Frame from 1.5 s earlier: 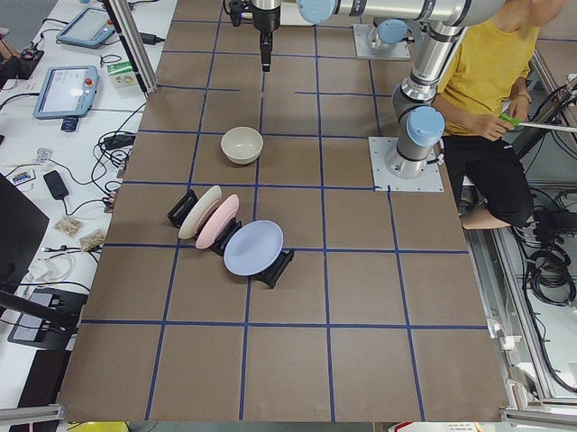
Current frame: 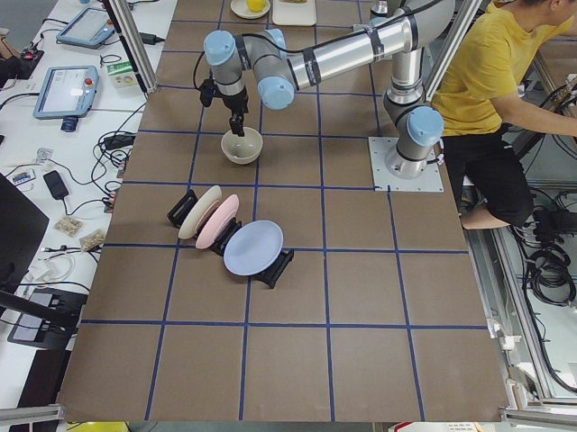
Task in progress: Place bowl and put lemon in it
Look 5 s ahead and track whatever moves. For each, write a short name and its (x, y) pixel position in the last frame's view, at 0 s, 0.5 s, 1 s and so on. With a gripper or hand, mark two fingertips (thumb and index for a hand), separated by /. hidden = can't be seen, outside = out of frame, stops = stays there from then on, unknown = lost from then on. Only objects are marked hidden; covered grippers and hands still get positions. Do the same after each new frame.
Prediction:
cream bowl: (242, 145) (242, 145) (242, 145) (243, 134) (245, 114) (247, 94) (251, 87) (256, 84) stops
yellow lemon: (256, 4) (256, 4) (256, 4) hidden hidden hidden hidden hidden (256, 30) (258, 56) (260, 76)
left gripper (near arm): (240, 138)/(239, 131) (239, 151)/(239, 144) (238, 164)/(238, 157) (240, 158)/(240, 151) (244, 134)/(243, 129) (248, 111)/(247, 106) (251, 104)/(250, 98) (253, 101)/(252, 95) (256, 96)/(256, 89) (261, 83)/(261, 77) (266, 74)/(266, 69)
right gripper (far arm): outside outside (254, 12)/(255, 3) outside outside outside outside outside (255, 36)/(256, 27) (257, 63)/(258, 53) (258, 83)/(259, 72)

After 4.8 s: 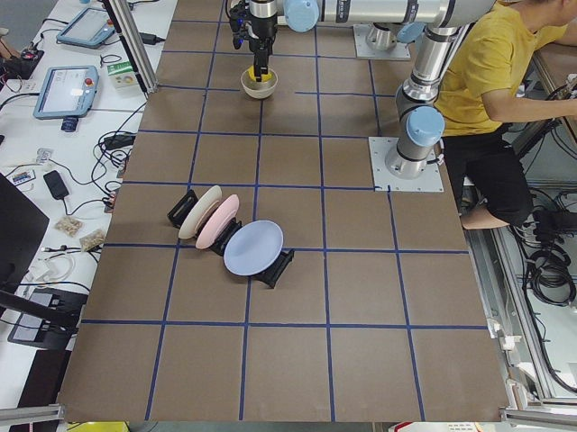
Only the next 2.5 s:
human hand on the left: outside outside outside (575, 124)/(575, 134) (563, 118)/(566, 127) (551, 112)/(556, 120)

